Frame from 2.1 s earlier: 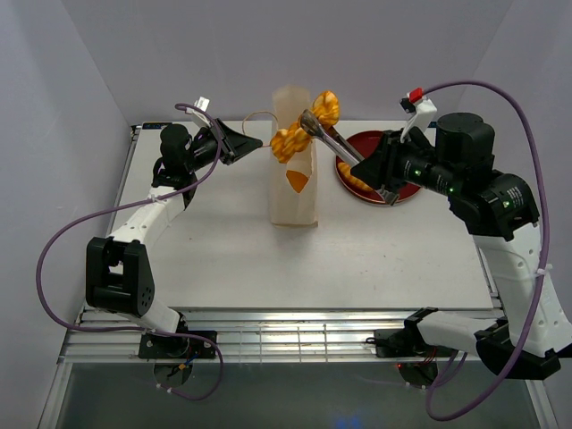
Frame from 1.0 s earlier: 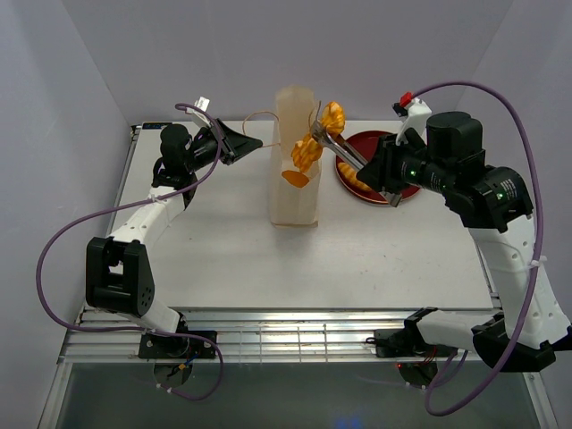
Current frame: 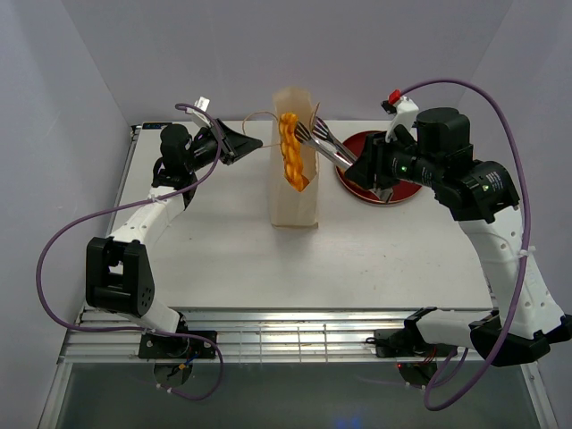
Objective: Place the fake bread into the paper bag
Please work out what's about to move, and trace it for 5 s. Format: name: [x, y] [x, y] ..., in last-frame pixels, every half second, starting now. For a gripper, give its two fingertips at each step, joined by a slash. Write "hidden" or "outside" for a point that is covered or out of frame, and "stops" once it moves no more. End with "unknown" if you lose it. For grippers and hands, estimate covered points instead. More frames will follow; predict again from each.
metal tongs: [342, 157] [344, 154] [397, 141] [387, 176] [388, 187] [390, 195] [388, 197] [384, 200] [380, 198] stops
robot's right gripper: [345, 173]/[358, 169] [348, 171]/[361, 167] [394, 161]/[410, 158] [389, 185]/[405, 185] [384, 194]/[398, 194] [388, 202]/[401, 204] [382, 202]/[394, 207] [381, 206]/[392, 211] [378, 206]/[388, 211] stops

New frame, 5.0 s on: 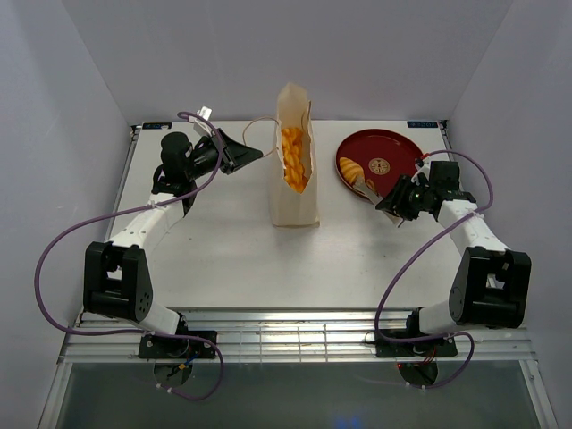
striped croissant: [354, 173] [358, 153] [363, 130] [367, 107] [335, 76] [266, 88] [257, 91] [277, 110] [294, 111] [301, 111] [301, 111]
metal tongs: [377, 198] [383, 185] [390, 169] [397, 154] [384, 135] [339, 147] [324, 149] [330, 159] [339, 158] [344, 158] [343, 156]
robot's right gripper: [377, 207]/[385, 211] [380, 205]/[386, 209] [388, 197]/[394, 200] [397, 166]/[403, 168] [391, 150]/[396, 151] [349, 164]/[351, 162] [332, 166]/[336, 165] [333, 172]/[338, 172] [342, 171]/[349, 172] [347, 170]/[354, 171] [345, 166]/[352, 167]

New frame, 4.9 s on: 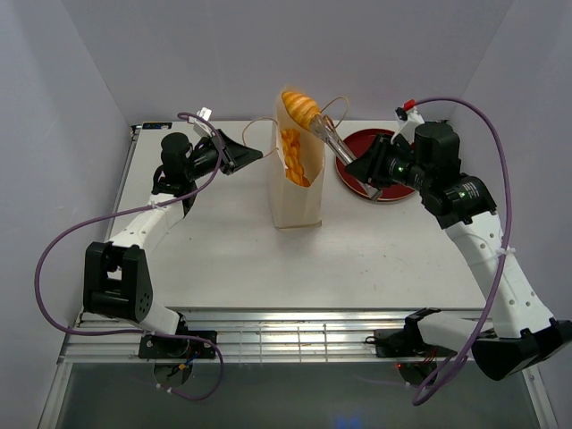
striped croissant: [301, 110] [299, 117] [295, 116] [295, 115] [294, 115] [298, 133] [303, 155] [305, 162] stops
metal tongs: [344, 156] [339, 156] [334, 152] [333, 152] [333, 151] [334, 150] [334, 149] [332, 146] [342, 129] [394, 102] [383, 150]
robot's left gripper: [262, 153]/[262, 153] [262, 153]/[262, 153] [262, 153]/[262, 153] [262, 153]/[262, 153] [262, 153]/[262, 153] [262, 153]/[262, 153] [262, 153]/[262, 153] [260, 156]/[264, 151] [257, 154]/[264, 146] [243, 145]/[253, 138] [235, 146]/[248, 137]
robot's right gripper: [347, 167]/[353, 168] [341, 168]/[348, 169] [335, 162]/[342, 163] [335, 162]/[342, 163] [335, 162]/[343, 163] [335, 161]/[345, 162] [336, 160]/[346, 161] [334, 159]/[343, 159] [342, 145]/[351, 145] [389, 123]/[401, 124] [396, 147]/[409, 149]

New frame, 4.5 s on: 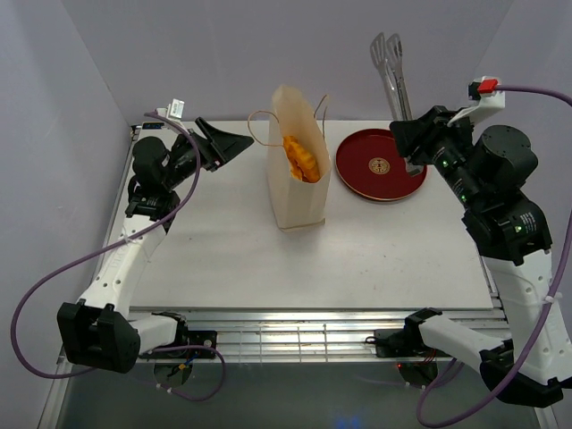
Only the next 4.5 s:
metal tongs: [397, 101] [382, 153] [368, 205] [360, 236] [359, 239] [354, 244] stops
robot's left gripper: [241, 145]/[252, 137] [235, 146]/[248, 138] [234, 154]/[246, 146] [235, 166]/[247, 158] [235, 166]/[247, 158] [236, 168]/[248, 160] [236, 168]/[248, 160] [237, 174]/[249, 166] [244, 195]/[253, 183] [249, 219]/[253, 205]
robot's right gripper: [394, 122]/[406, 122] [394, 152]/[407, 154] [366, 217]/[376, 218] [357, 244]/[366, 245] [355, 251]/[366, 252] [349, 261]/[364, 261] [346, 259]/[366, 259] [349, 252]/[375, 252] [355, 237]/[382, 238] [359, 237]/[385, 242]

